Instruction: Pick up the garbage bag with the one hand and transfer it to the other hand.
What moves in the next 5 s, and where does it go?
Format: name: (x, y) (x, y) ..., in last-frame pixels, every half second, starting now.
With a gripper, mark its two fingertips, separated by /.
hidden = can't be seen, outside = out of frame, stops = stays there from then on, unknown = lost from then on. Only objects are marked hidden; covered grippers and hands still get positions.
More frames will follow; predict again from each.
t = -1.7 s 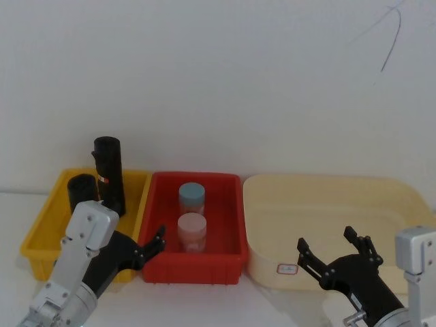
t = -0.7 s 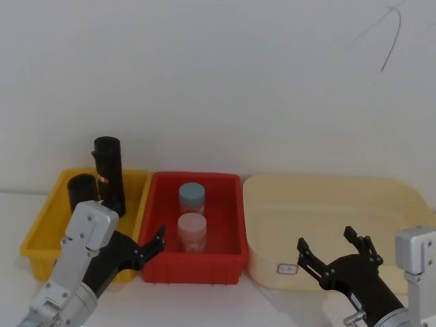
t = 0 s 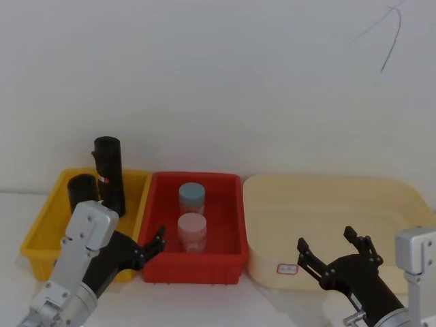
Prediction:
black garbage bag roll: (86, 215) (86, 215) (86, 215) (86, 215) (86, 215) (85, 214) (85, 214) (85, 214) (86, 214) (95, 206) (115, 187)
robot's left gripper: (122, 206)/(165, 229) (122, 206)/(165, 229) (120, 205)/(163, 228) (94, 205)/(139, 227) (55, 202)/(103, 220) (45, 195)/(93, 210) (42, 188)/(89, 201) (55, 185)/(99, 197) (72, 185)/(108, 195) (81, 176)/(101, 182) (92, 142)/(110, 150)

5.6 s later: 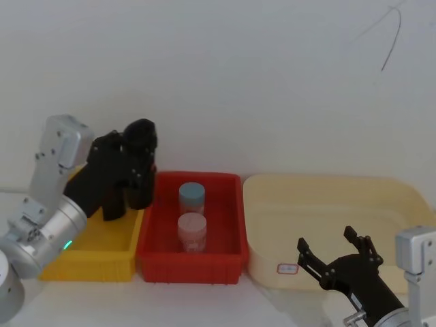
black garbage bag roll: (140, 164) (166, 172) (191, 181) (217, 189) stops
robot's left gripper: (143, 129)/(159, 139) (193, 141)/(208, 153) (214, 149)/(227, 159) (212, 149)/(225, 158) stops
robot's right gripper: (298, 241)/(343, 229) (298, 241)/(343, 229) (298, 241)/(343, 229) (298, 241)/(343, 229) (283, 239)/(327, 222) (244, 239)/(286, 212) (214, 238)/(253, 206) (202, 233)/(239, 200) (193, 229)/(229, 196) (191, 221)/(227, 191) (196, 214)/(222, 192)

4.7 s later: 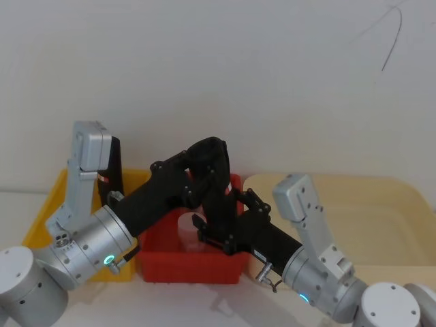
black garbage bag roll: (216, 189) (217, 188) (221, 180) (238, 171) (282, 168) (318, 185) (317, 221) (310, 230) stops
robot's left gripper: (211, 149)/(224, 158) (211, 149)/(224, 158) (209, 147)/(227, 159) (202, 143)/(235, 165) (201, 143)/(235, 166) (201, 142)/(235, 166) (201, 142)/(235, 166) (200, 142)/(235, 165) (174, 134)/(211, 156) (120, 121)/(163, 140) (78, 112)/(125, 129)
robot's right gripper: (192, 219)/(226, 190) (199, 210)/(219, 194) (202, 203)/(223, 186) (223, 194)/(244, 180) (267, 189)/(289, 179) (305, 196)/(328, 189) (309, 200)/(348, 188) (297, 190)/(337, 174) (255, 201)/(292, 181) (217, 214)/(252, 191) (190, 224)/(223, 198)

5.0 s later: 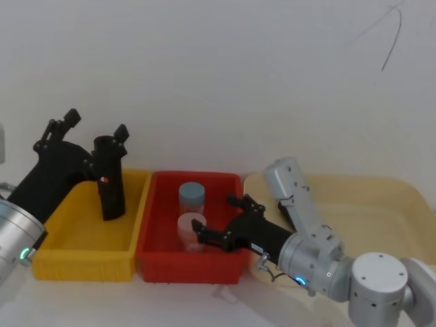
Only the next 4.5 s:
small jar with pink lid: (192, 233) (192, 233) (192, 233) (192, 233) (194, 222) (195, 212) (197, 201) (242, 177) (273, 187) (271, 218)
robot's left gripper: (78, 112)/(125, 129) (66, 109)/(114, 125) (62, 108)/(111, 124) stops
robot's right gripper: (190, 224)/(223, 198) (179, 231)/(210, 204) (172, 232)/(202, 204) (169, 229)/(198, 203) (170, 235)/(198, 209) (177, 226)/(196, 208) (180, 191)/(202, 174) (224, 152)/(248, 137) (262, 179)/(286, 166) (268, 201)/(299, 184)

